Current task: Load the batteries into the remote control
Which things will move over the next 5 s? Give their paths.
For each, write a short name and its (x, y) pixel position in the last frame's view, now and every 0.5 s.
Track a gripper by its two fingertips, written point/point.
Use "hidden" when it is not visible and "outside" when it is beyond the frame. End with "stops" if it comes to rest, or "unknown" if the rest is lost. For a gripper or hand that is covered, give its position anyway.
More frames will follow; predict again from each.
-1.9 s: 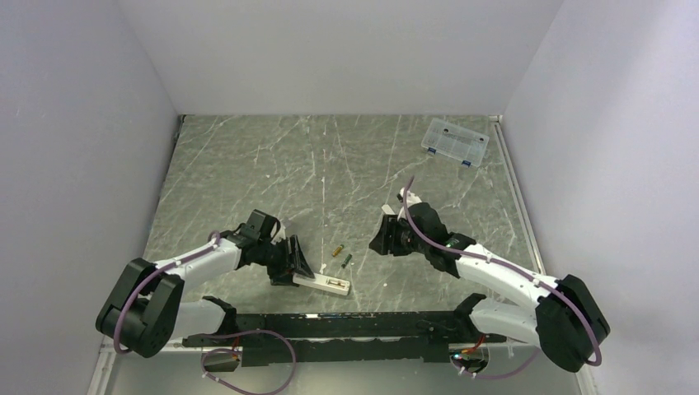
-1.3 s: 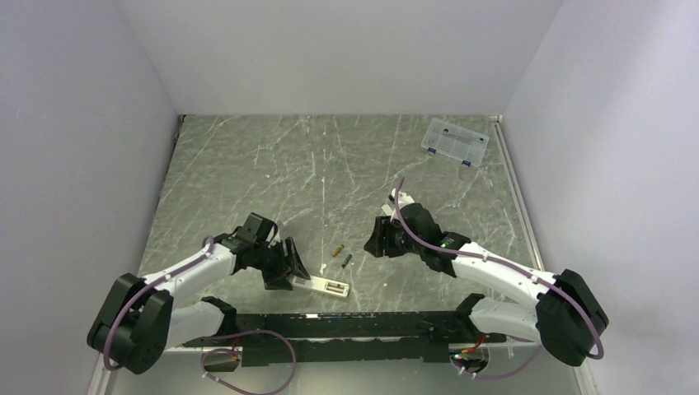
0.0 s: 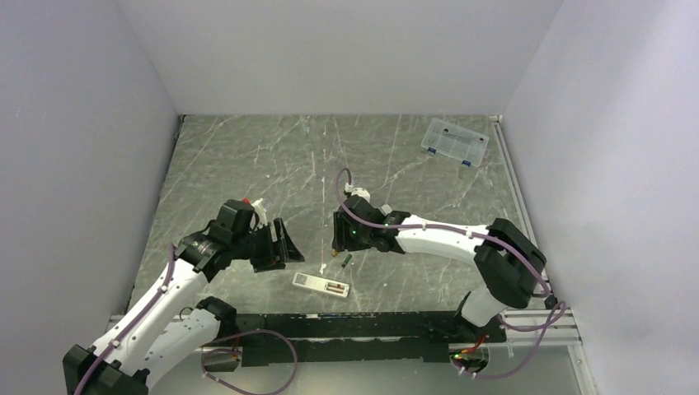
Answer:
robot's right gripper: (334, 246)/(348, 244) (335, 247)/(349, 245) (341, 248)/(354, 242) (340, 258)/(355, 256) (342, 257)/(354, 258) (342, 261)/(353, 263) (341, 261)/(349, 262) (346, 263)/(349, 263) (348, 263)/(349, 263) (350, 264)/(350, 264) (346, 268)/(346, 268)

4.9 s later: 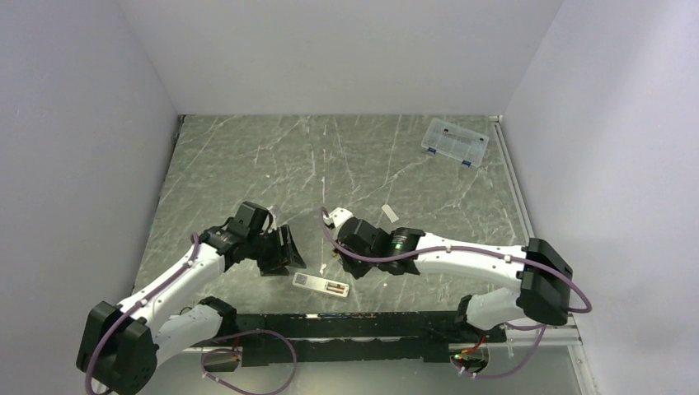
robot's left gripper: (288, 272)/(305, 265) (289, 279)/(304, 273) (297, 281)/(308, 277) stops
robot's right gripper: (346, 267)/(347, 267) (347, 275)/(347, 274) (354, 283)/(354, 282) (355, 287)/(355, 286) (351, 288)/(351, 287) (350, 289)/(351, 288) (349, 289)/(351, 286) (349, 289)/(351, 285) (348, 286)/(350, 282) (348, 279)/(351, 275) (351, 280)/(355, 277)

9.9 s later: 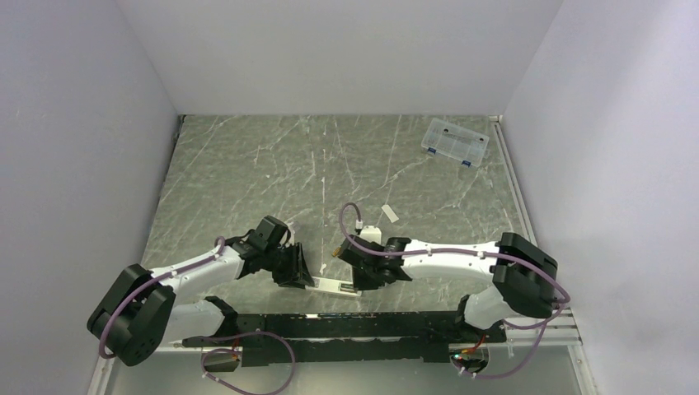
robot's right gripper: (356, 287)/(357, 287) (357, 287)/(357, 287) (356, 287)/(357, 287) (355, 287)/(357, 286) (356, 282)/(359, 281) (354, 278)/(355, 277) (354, 283)/(354, 283) (354, 285)/(354, 285) (354, 284)/(354, 284) (355, 275)/(356, 275) (359, 268)/(361, 268)

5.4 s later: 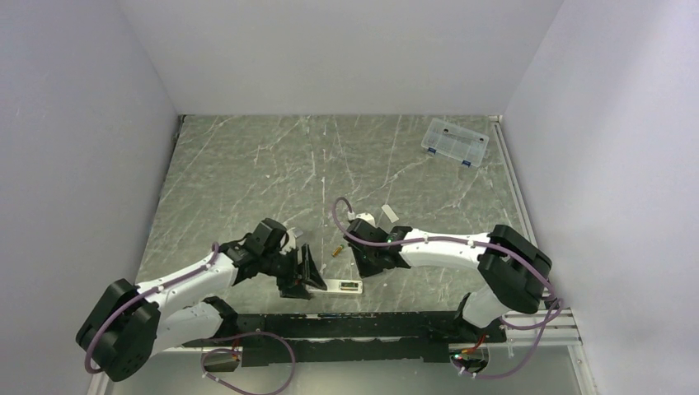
dark green battery: (349, 285) (349, 285) (349, 288) (345, 295) (339, 296) (334, 291) stops
robot's left gripper: (310, 296)/(326, 288) (310, 303)/(327, 294) (313, 298)/(329, 289) (322, 288)/(338, 280) (337, 279)/(351, 273) (351, 277)/(366, 273) (345, 264)/(361, 263) (324, 248)/(342, 249) (292, 245)/(313, 246) (275, 242)/(300, 243) (255, 239)/(287, 243)
robot's right gripper: (361, 272)/(362, 272) (358, 274)/(359, 274) (354, 280)/(355, 279) (352, 292)/(353, 292) (356, 300)/(356, 299) (362, 292)/(363, 292) (372, 282)/(377, 281) (367, 262)/(377, 257) (352, 252)/(366, 239) (342, 251)/(353, 235) (335, 254)/(339, 233)

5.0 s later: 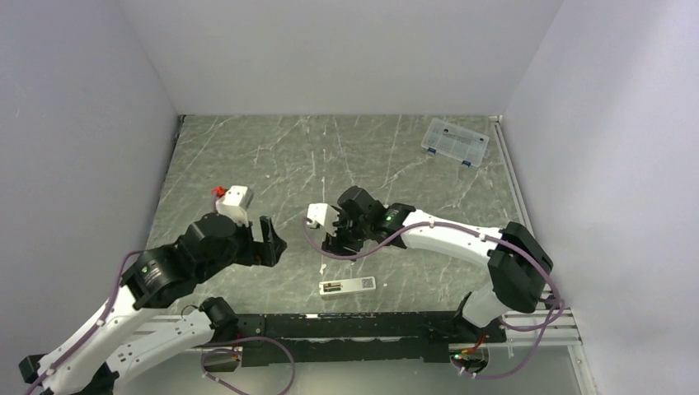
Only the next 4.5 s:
robot's left gripper: (254, 239)/(286, 243) (247, 238)/(279, 243) (248, 238)/(280, 243) (248, 238)/(280, 243) (248, 238)/(280, 243) (248, 238)/(279, 243) (248, 238)/(279, 244) (251, 239)/(283, 244) (262, 253)/(294, 254) (273, 274)/(301, 271)
robot's right gripper: (336, 254)/(339, 233) (344, 256)/(340, 238) (339, 253)/(335, 238) (340, 253)/(336, 240) (340, 253)/(337, 243) (338, 252)/(337, 246) (339, 253)/(339, 253) (342, 257)/(342, 256) (344, 268)/(344, 268) (343, 282)/(343, 282)

